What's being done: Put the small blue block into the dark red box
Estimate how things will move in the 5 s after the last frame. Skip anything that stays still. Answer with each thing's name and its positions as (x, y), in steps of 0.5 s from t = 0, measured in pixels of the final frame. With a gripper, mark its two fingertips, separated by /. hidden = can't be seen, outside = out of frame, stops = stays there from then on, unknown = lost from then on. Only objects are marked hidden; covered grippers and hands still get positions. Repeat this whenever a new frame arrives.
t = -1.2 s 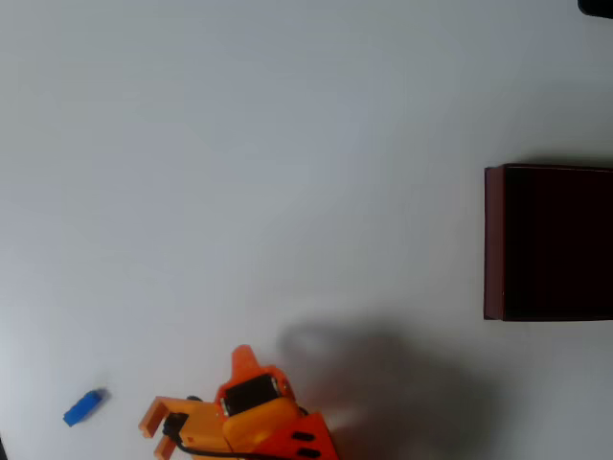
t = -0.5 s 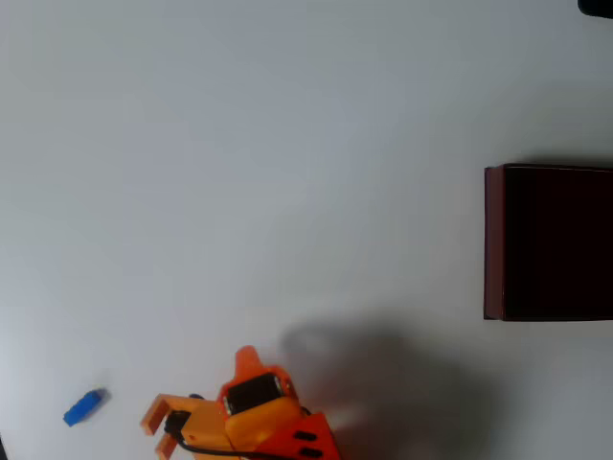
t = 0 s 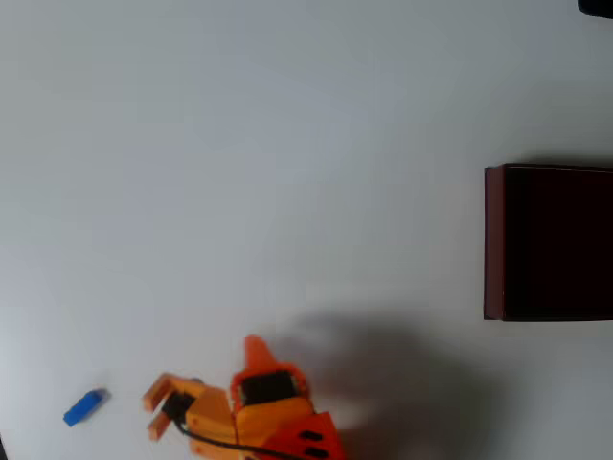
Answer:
orange robot gripper: (253, 336)/(254, 344) (251, 374)/(235, 382) (193, 423)/(159, 412) (145, 439)/(109, 414) (127, 434)/(94, 408) (109, 429)/(80, 402) (93, 418)/(77, 400) (110, 406)/(97, 391) (278, 348)/(259, 345) (424, 306)/(397, 310) (555, 271)/(520, 280)

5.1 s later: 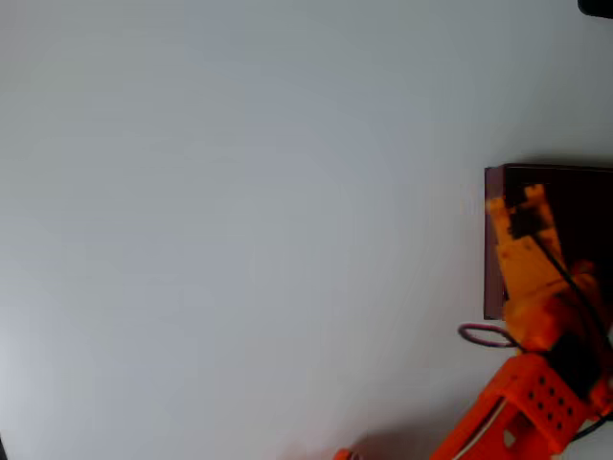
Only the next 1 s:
orange robot gripper: (581, 264)/(545, 274) (394, 291)/(383, 305) (254, 343)/(256, 350)

